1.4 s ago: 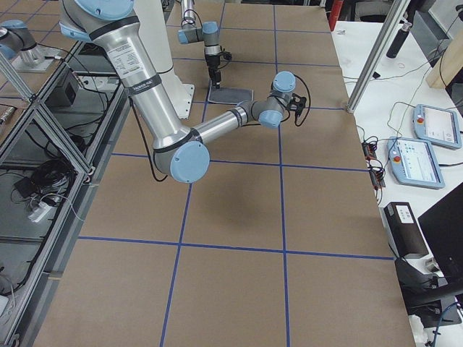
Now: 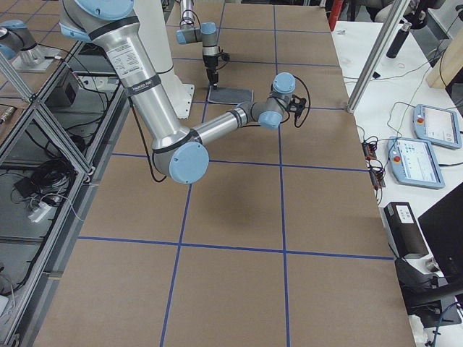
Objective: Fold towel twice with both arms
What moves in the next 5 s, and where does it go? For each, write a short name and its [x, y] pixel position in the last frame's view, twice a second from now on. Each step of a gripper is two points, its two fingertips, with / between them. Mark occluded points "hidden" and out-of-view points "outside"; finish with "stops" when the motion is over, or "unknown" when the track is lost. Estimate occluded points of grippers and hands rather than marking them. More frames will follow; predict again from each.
grey and pink towel: [231, 96] [231, 96] [231, 96] [233, 96] [239, 96] [245, 96] [249, 96] [252, 95] stops
robot's left gripper: [212, 86]/[215, 89] [213, 88]/[213, 88] [213, 88]/[213, 88] [219, 88]/[220, 88] [235, 88]/[236, 88] [246, 88]/[246, 88] [255, 90]/[255, 90] [260, 90]/[260, 90] [261, 88]/[261, 88] stops

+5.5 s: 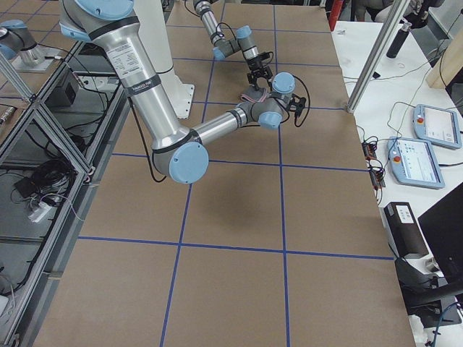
robot's left gripper: [258, 89]/[269, 85] [260, 88]/[272, 84] [264, 91]/[276, 88] [271, 89]/[283, 85] [285, 76]/[298, 72] [293, 52]/[303, 54] [288, 24]/[291, 34] [283, 2]/[281, 11] outside/[267, 1] outside outside
robot's right gripper: [281, 104]/[275, 120] [281, 104]/[275, 121] [281, 105]/[274, 121] [281, 106]/[274, 122] [284, 105]/[278, 121] [296, 119]/[292, 136] [306, 148]/[308, 166] [312, 161]/[315, 180] [302, 177]/[306, 197] [295, 187]/[297, 210] [282, 194]/[285, 219]

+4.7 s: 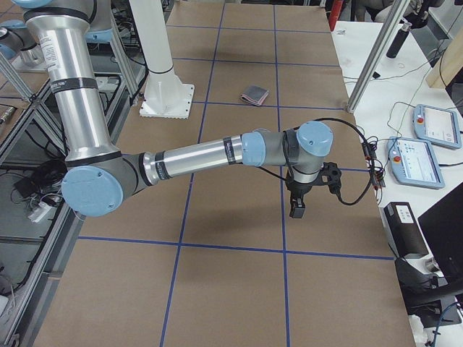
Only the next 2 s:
robot's right gripper: [291, 189]/[293, 214] [272, 202]/[273, 228] [260, 216]/[260, 243] [262, 215]/[261, 241] [264, 213]/[263, 238]

